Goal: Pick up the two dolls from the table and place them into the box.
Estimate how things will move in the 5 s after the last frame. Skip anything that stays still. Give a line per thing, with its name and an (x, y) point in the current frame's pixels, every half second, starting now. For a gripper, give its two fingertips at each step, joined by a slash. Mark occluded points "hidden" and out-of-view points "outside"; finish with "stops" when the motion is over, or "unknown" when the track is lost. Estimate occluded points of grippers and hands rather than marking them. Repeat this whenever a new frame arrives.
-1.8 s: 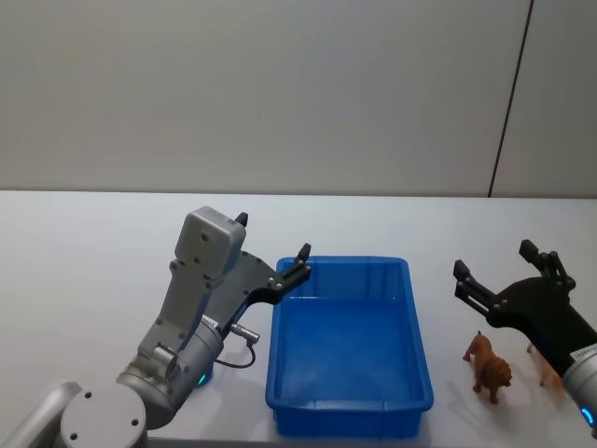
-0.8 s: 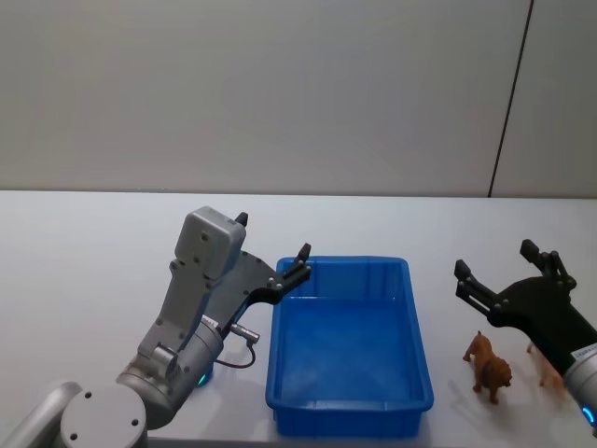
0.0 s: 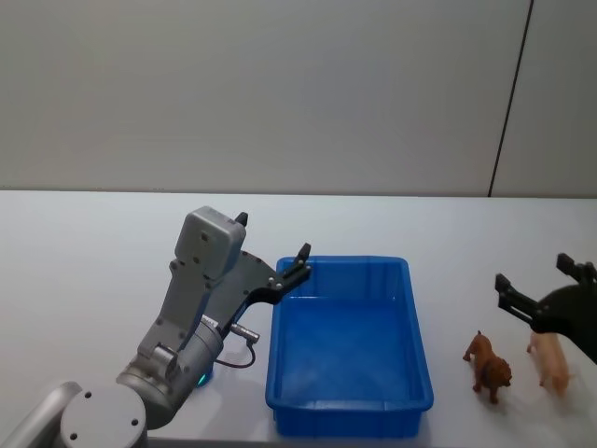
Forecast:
pink toy pig: (550, 359) (550, 359) (550, 359) (549, 357) (546, 345) (540, 321) (515, 276) (440, 263) (374, 320) (322, 369) (322, 369)
robot's right gripper: (497, 284)/(554, 264) (523, 313)/(579, 291) (529, 345)/(583, 322) (520, 368)/(570, 347) (524, 366)/(552, 355) (528, 335)/(547, 328) (502, 288)/(522, 280) (424, 284)/(443, 273) (372, 304)/(404, 283) (388, 304)/(439, 272) (447, 317)/(498, 287)

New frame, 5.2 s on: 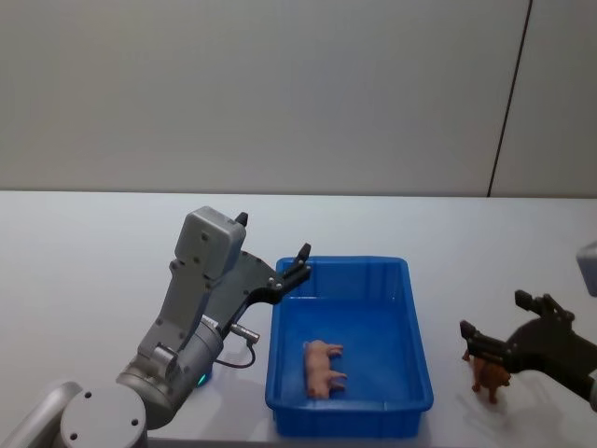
brown toy lion: (488, 366) (488, 366) (488, 366) (488, 360) (481, 337) (444, 350) (407, 363) (385, 370) stops
robot's left gripper: (241, 216)/(301, 245) (241, 216)/(301, 245) (241, 216)/(301, 245) (241, 216)/(301, 245) (241, 216)/(301, 245) (241, 216)/(301, 245) (241, 216)/(301, 245) (241, 216)/(301, 245) (241, 216)/(301, 245) (236, 221)/(296, 251) (196, 255)/(259, 279)
robot's right gripper: (462, 331)/(512, 301) (475, 366)/(523, 334) (469, 389)/(514, 360) (475, 381)/(499, 365) (477, 334)/(500, 322) (447, 285)/(470, 273) (389, 314)/(416, 297) (378, 327)/(426, 294) (426, 312)/(476, 281) (448, 306)/(498, 275) (455, 304)/(505, 274)

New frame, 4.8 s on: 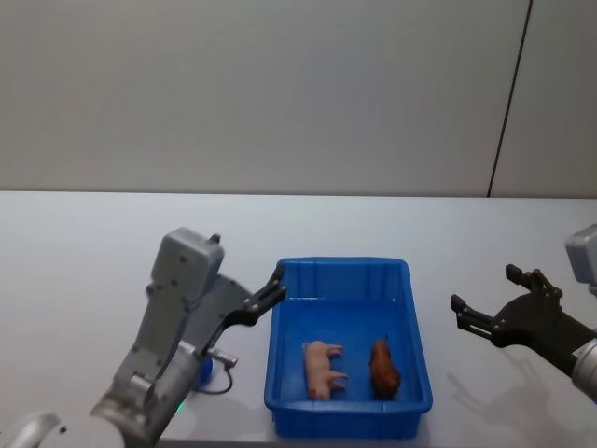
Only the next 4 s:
round blue toy: (194, 367) (194, 367) (194, 367) (194, 367) (194, 367) (195, 364) (199, 348) (234, 291) (289, 279)
robot's left gripper: (215, 236)/(277, 264) (176, 280)/(238, 300) (166, 306)/(223, 324) (170, 327)/(222, 344) (170, 346)/(219, 364) (174, 356)/(210, 372) (184, 342)/(208, 355) (220, 279)/(239, 293) (266, 232)/(292, 254)

